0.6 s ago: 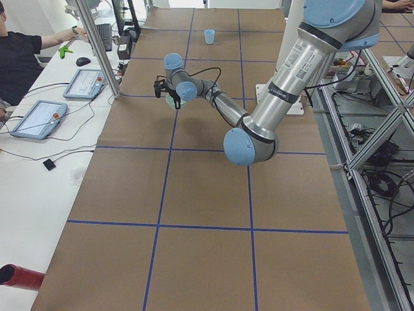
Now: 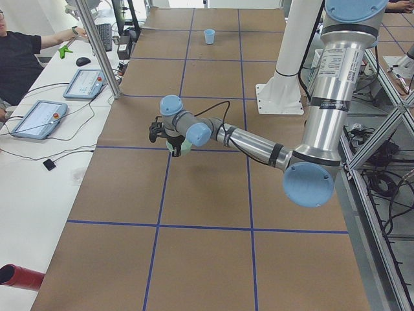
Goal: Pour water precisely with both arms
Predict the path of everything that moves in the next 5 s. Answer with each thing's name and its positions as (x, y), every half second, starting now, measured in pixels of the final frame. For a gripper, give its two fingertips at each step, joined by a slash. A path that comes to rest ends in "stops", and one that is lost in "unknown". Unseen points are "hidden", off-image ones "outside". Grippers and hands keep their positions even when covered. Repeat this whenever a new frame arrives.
pale green bowl: (179, 146) (184, 157) (190, 167) (194, 176) stops
robot's left gripper: (179, 154)/(179, 154) (190, 184)/(190, 183) (194, 189)/(194, 189) (196, 183)/(196, 183) (198, 182)/(198, 182) (197, 184)/(196, 170) (181, 190)/(183, 172) (156, 209)/(164, 189) (162, 219)/(169, 197) stops

